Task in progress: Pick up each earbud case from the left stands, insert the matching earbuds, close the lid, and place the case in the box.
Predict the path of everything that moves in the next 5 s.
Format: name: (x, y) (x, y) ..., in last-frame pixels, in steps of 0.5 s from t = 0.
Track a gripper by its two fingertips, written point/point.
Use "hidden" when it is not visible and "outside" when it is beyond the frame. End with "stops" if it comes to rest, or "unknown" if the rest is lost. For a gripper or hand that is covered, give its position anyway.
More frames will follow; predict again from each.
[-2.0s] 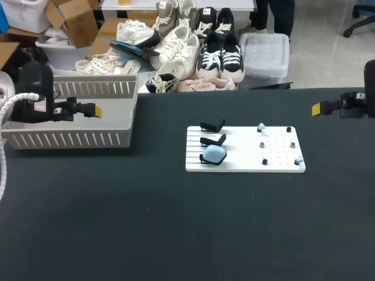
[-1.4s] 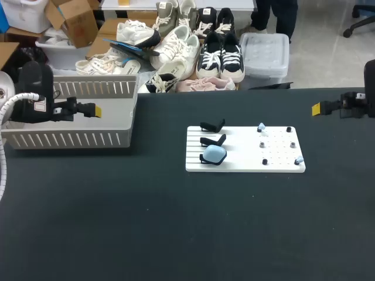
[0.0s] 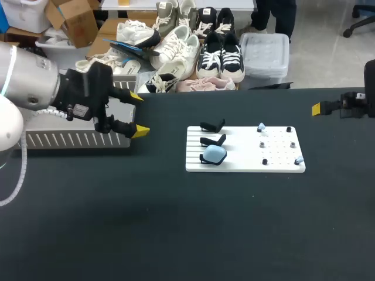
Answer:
robot's left gripper: (140, 103)/(145, 130) (163, 112)/(164, 138) (185, 123)/(185, 150) (195, 128)/(198, 155) (199, 134)/(202, 160) (203, 138)/(206, 163) (208, 141)/(210, 167) (210, 143)/(213, 167) (210, 145)/(212, 166) (210, 146)/(212, 166) (211, 149)/(212, 162)

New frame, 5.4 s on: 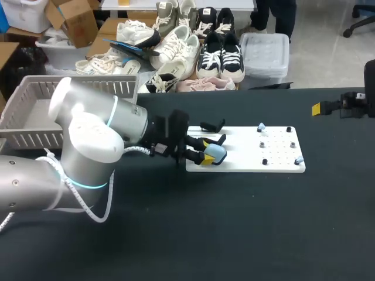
light blue earbud case: (214, 153) (215, 152) (216, 143) (227, 135) (245, 131) (263, 127) (276, 125) (281, 127) (283, 130) (281, 129) (266, 127)
robot's left gripper: (211, 151)/(212, 160) (212, 151)/(213, 159) (213, 143)/(214, 151) (223, 135)/(225, 142) (238, 127)/(241, 133) (261, 123)/(264, 131) (273, 123)/(275, 131) (277, 126)/(280, 134) (278, 131)/(280, 139) (276, 132)/(279, 140) (263, 127)/(265, 135)
robot's right gripper: (314, 111)/(340, 113) (314, 111)/(340, 113) (314, 111)/(340, 113) (314, 112)/(340, 113) (307, 122)/(330, 119) (297, 131)/(319, 124) (293, 135)/(313, 128) (292, 134)/(312, 127) (293, 132)/(312, 124) (299, 123)/(319, 116) (303, 131)/(323, 123)

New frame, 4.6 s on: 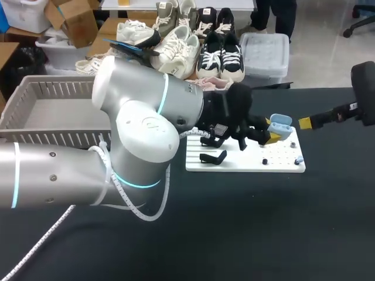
light blue earbud case: (281, 128) (262, 126) (253, 129) (243, 131) (236, 133) (241, 134) (245, 136) stops
robot's left gripper: (275, 129)/(278, 137) (259, 128)/(261, 136) (239, 131)/(240, 140) (234, 132)/(235, 140) (235, 135)/(236, 144) (242, 137)/(243, 146) stops
robot's right gripper: (301, 124)/(321, 117) (300, 134)/(320, 125) (302, 141)/(324, 136) (296, 138)/(319, 132) (296, 138)/(320, 132) (300, 139)/(323, 134) (301, 140)/(325, 135) (311, 145)/(334, 134) (313, 154)/(334, 138) (302, 163)/(325, 146) (298, 166)/(323, 151)

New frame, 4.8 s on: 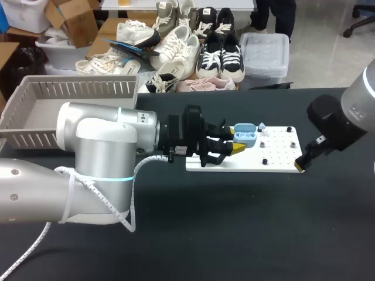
robot's right gripper: (299, 166)/(323, 151) (298, 165)/(321, 152) (299, 164)/(319, 154) (298, 163)/(315, 154) (297, 163)/(311, 156) (296, 163)/(310, 157) (294, 163)/(308, 156) (298, 163)/(311, 157) (297, 164)/(309, 159) (298, 163)/(306, 160) (298, 162)/(303, 160)

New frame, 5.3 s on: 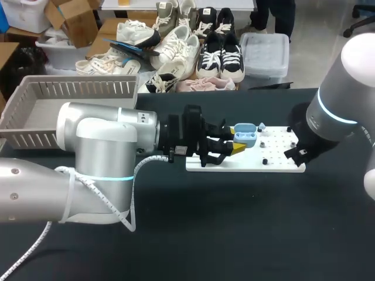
light blue earbud: hidden hidden hidden hidden hidden hidden (310, 154) (303, 147) (293, 133) (271, 120) (254, 115)
robot's right gripper: (299, 162)/(303, 160) (299, 162)/(304, 160) (299, 160)/(304, 158) (303, 158)/(307, 156) (303, 158)/(307, 156) (311, 158)/(317, 157) (308, 157)/(314, 158) (300, 149)/(306, 151) (293, 135)/(299, 137) (267, 121)/(274, 123) (250, 116)/(256, 119)

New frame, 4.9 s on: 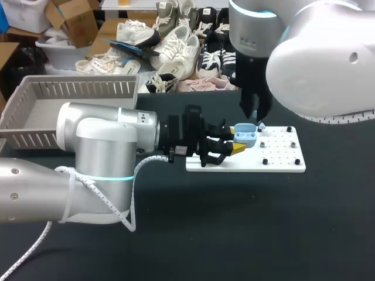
light blue earbud: (255, 115) (249, 118) (250, 124) (250, 128) stops
robot's right gripper: (253, 117)/(259, 119) (247, 119)/(253, 122) (248, 126)/(254, 128) (249, 130)/(255, 133) (248, 130)/(253, 133) (248, 130)/(253, 133) (247, 132)/(253, 135) (246, 132)/(252, 134) (246, 132)/(252, 135) (247, 132)/(252, 135) (248, 129)/(254, 132)

